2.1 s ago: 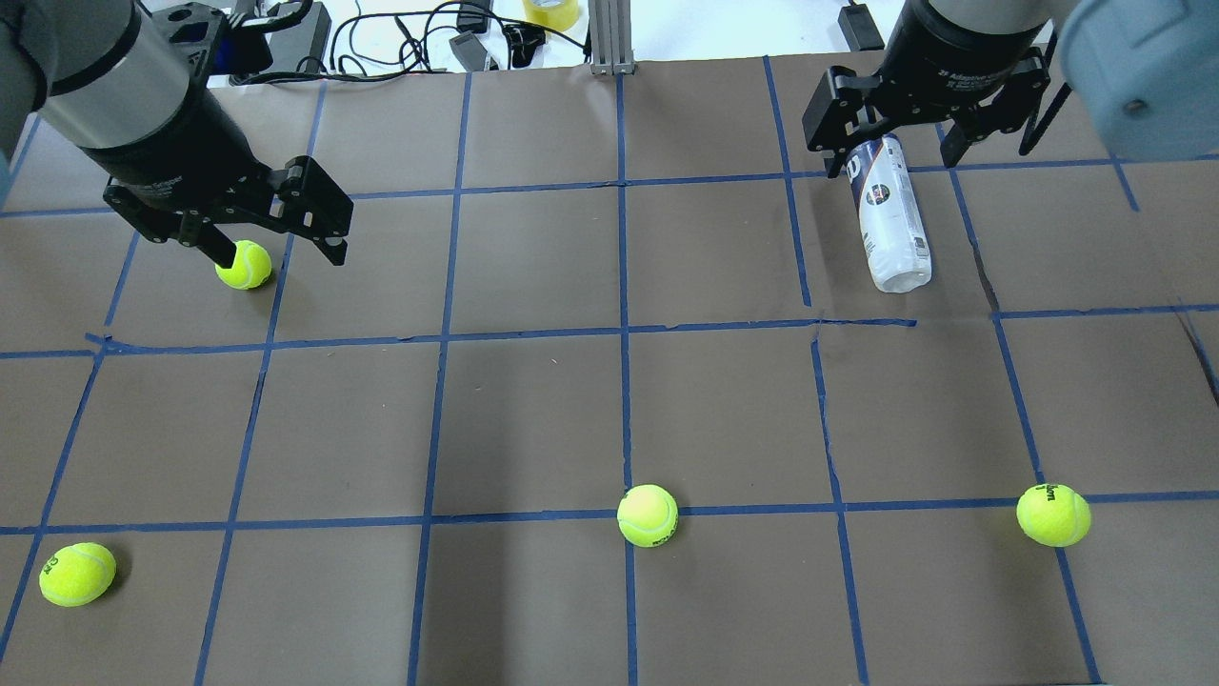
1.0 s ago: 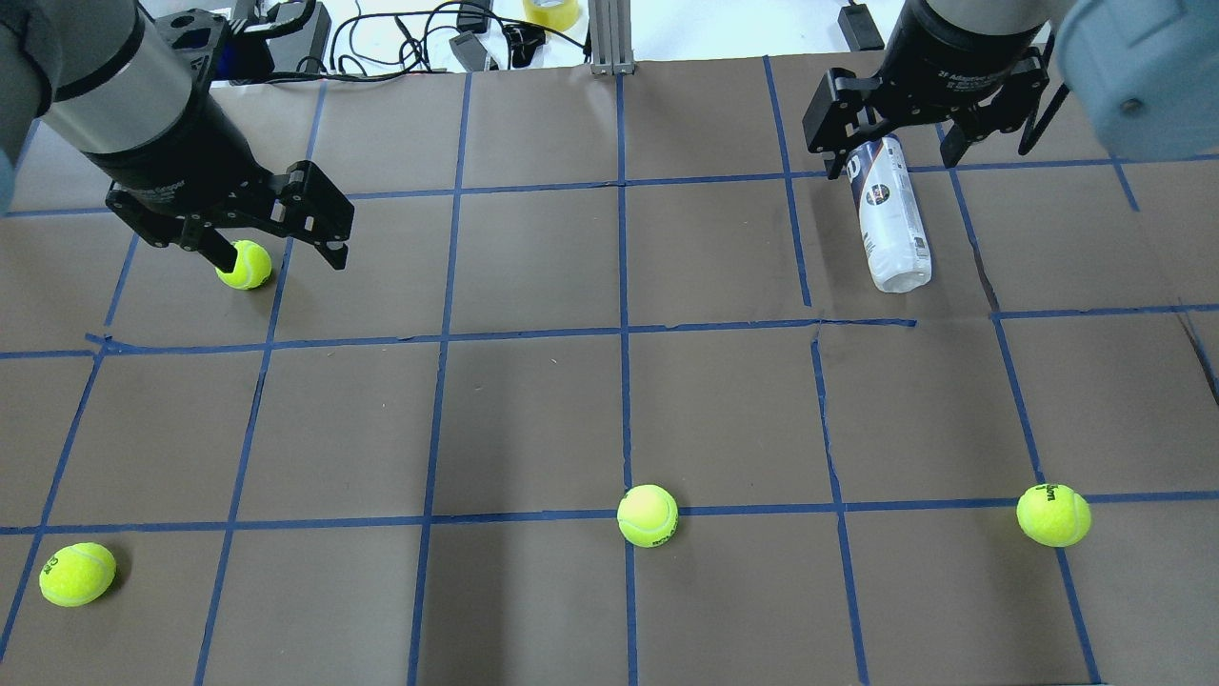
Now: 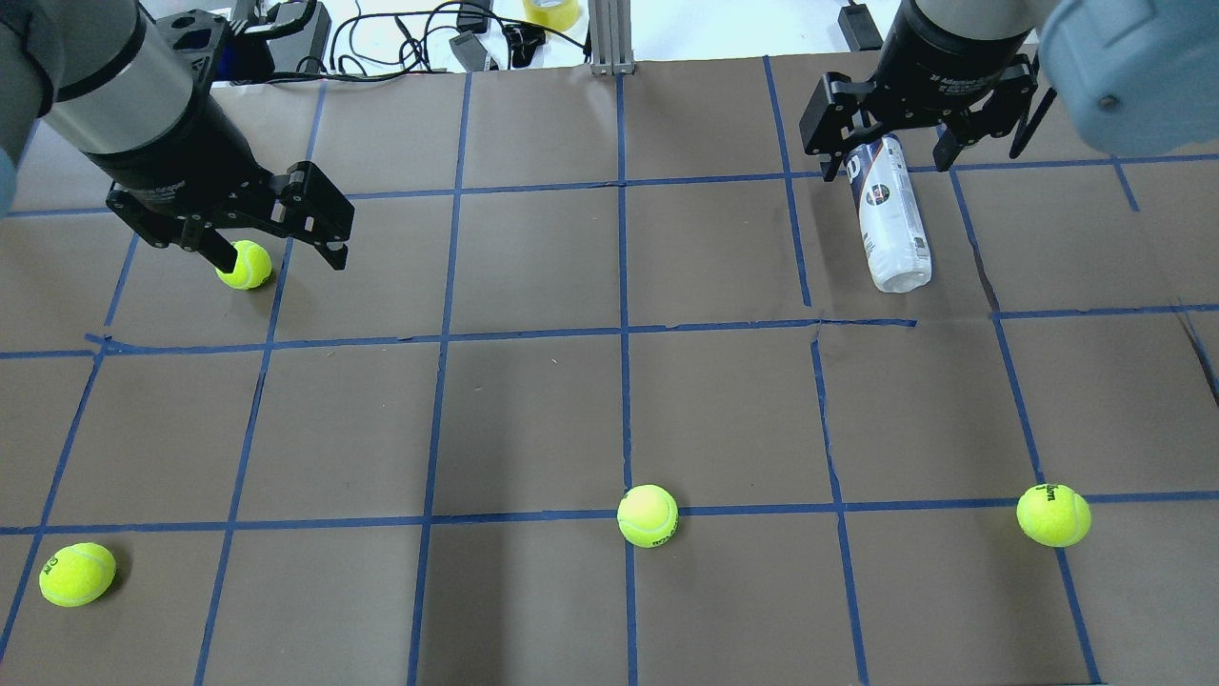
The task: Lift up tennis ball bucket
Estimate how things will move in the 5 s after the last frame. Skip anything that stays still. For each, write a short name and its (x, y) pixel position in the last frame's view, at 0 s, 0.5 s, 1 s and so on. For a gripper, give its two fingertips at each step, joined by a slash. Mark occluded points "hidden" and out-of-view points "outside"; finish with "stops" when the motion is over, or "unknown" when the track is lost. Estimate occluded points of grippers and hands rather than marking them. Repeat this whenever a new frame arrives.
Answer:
white and navy tennis ball can: (886, 213) (886, 213) (886, 213) (886, 213) (886, 213) (886, 213) (886, 213) (886, 213) (886, 213) (887, 207) (842, 195)
robot's right gripper: (830, 172)/(934, 163) (848, 171)/(945, 168) (861, 164)/(944, 161) (858, 171)/(930, 169) (864, 185)/(930, 179) (862, 202)/(925, 195) (856, 215)/(918, 209) (853, 223)/(915, 217) (854, 219)/(912, 214) (857, 215)/(905, 210) (818, 204)/(866, 191)

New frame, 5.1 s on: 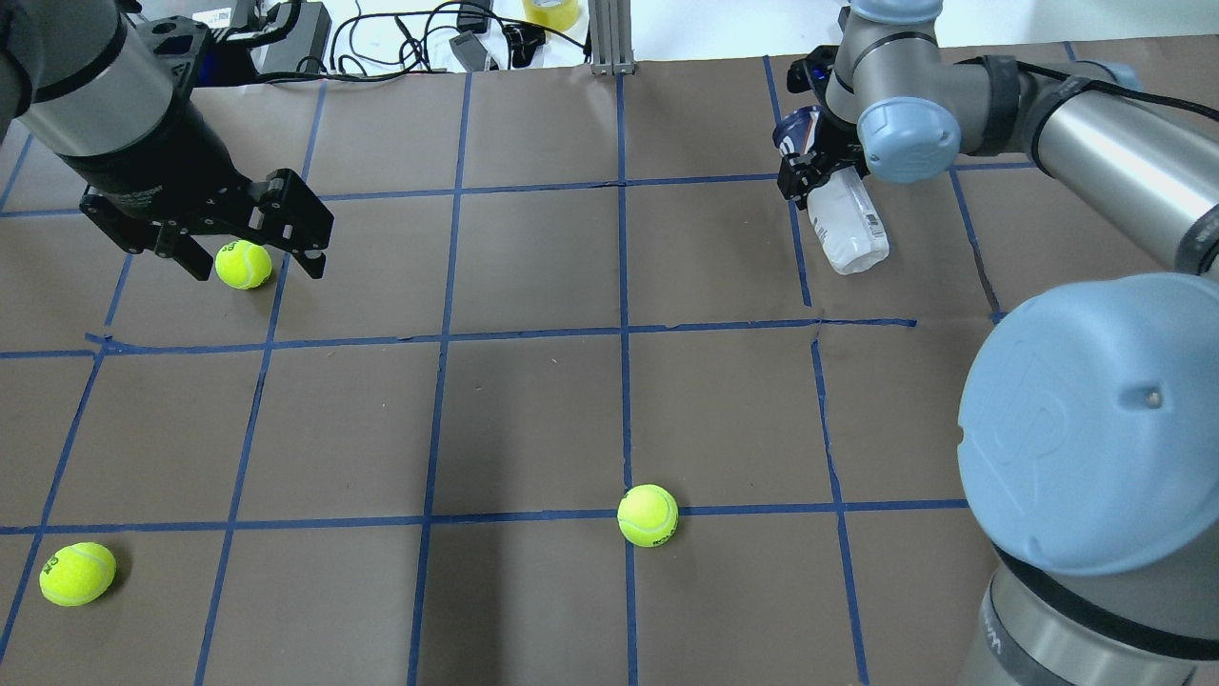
white and navy tennis ball can: (831, 192) (757, 206) (683, 222) (624, 239) (572, 264) (532, 294) (518, 313) (517, 323) (513, 322) (509, 310) (509, 300)
robot's left gripper: (212, 272)/(315, 269) (156, 267)/(264, 266) (125, 263)/(235, 259) (117, 265)/(226, 259) (112, 269)/(222, 264) (109, 271)/(220, 266) (110, 273)/(220, 268) (111, 274)/(221, 269) (111, 274)/(221, 268) (114, 278)/(223, 272) (156, 284)/(257, 274)
robot's right gripper: (802, 204)/(849, 189) (735, 218)/(775, 194) (659, 241)/(695, 210) (604, 261)/(629, 218) (570, 287)/(575, 236) (520, 329)/(512, 277) (513, 338)/(503, 288) (518, 350)/(509, 297) (520, 352)/(511, 289) (536, 304)/(532, 238) (617, 233)/(625, 164)

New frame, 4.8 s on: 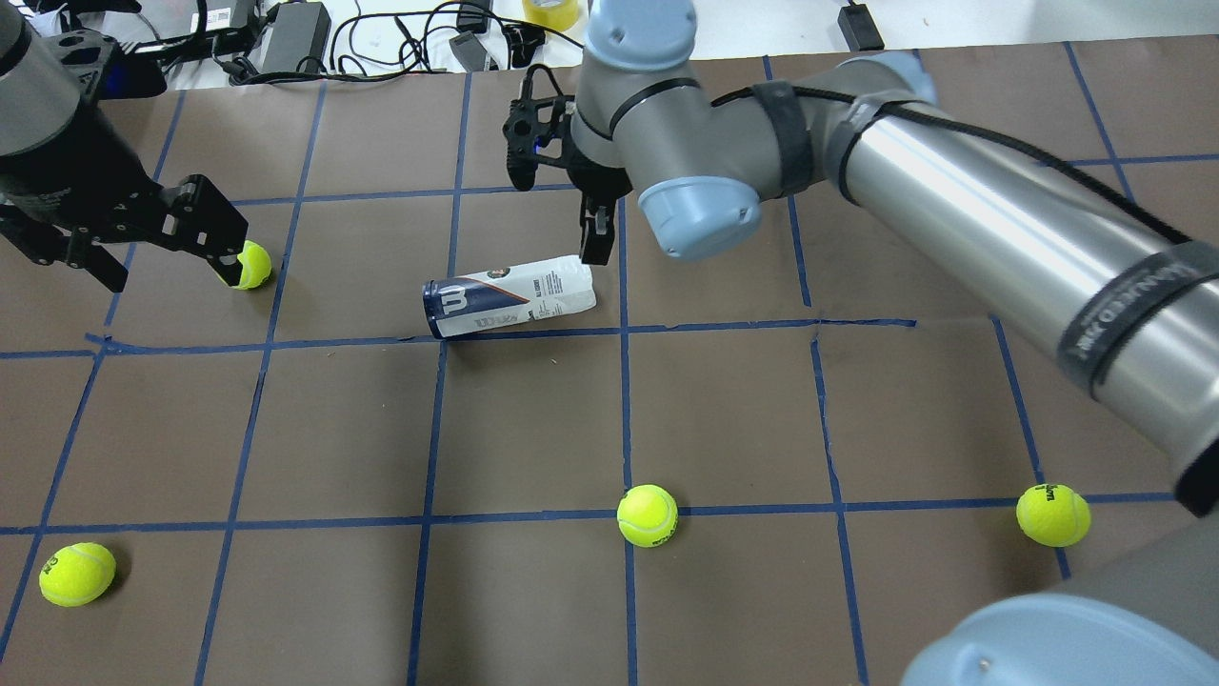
white and navy tennis ball can: (509, 297) (510, 304) (511, 299) (511, 303) (511, 303) (511, 303) (511, 303) (511, 302) (514, 289) (508, 264) (477, 246)
robot's left gripper: (131, 284)/(236, 277) (214, 270)/(303, 255) (301, 266)/(368, 239) (349, 270)/(401, 239) (395, 304)/(438, 271) (416, 312)/(455, 278) (431, 316)/(467, 281) (444, 314)/(470, 287) (455, 290)/(462, 282) (473, 235)/(475, 233) (466, 206)/(466, 206)
robot's right gripper: (589, 253)/(592, 186) (649, 203)/(666, 131) (726, 160)/(770, 92) (836, 166)/(899, 112) (866, 163)/(961, 130) (828, 177)/(936, 158) (830, 190)/(939, 176) (838, 189)/(947, 181) stops

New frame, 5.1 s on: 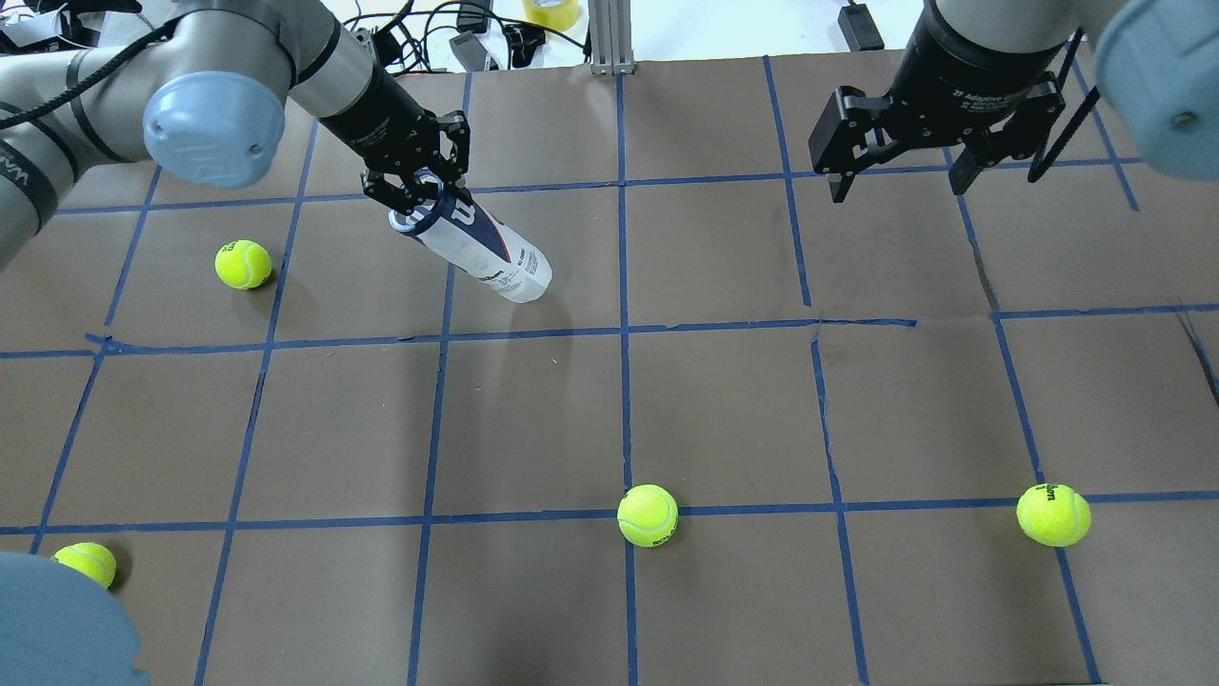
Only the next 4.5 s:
white and navy tennis ball can: (470, 242) (456, 220) (468, 215) stops
robot's left gripper: (463, 202)/(463, 202) (459, 179)/(459, 179) (479, 181)/(479, 181) (476, 186)/(482, 185) (446, 174)/(511, 165) (432, 148)/(512, 133) (306, 139)/(394, 120) (213, 187)/(311, 187) (203, 215)/(305, 215) (218, 225)/(316, 229)

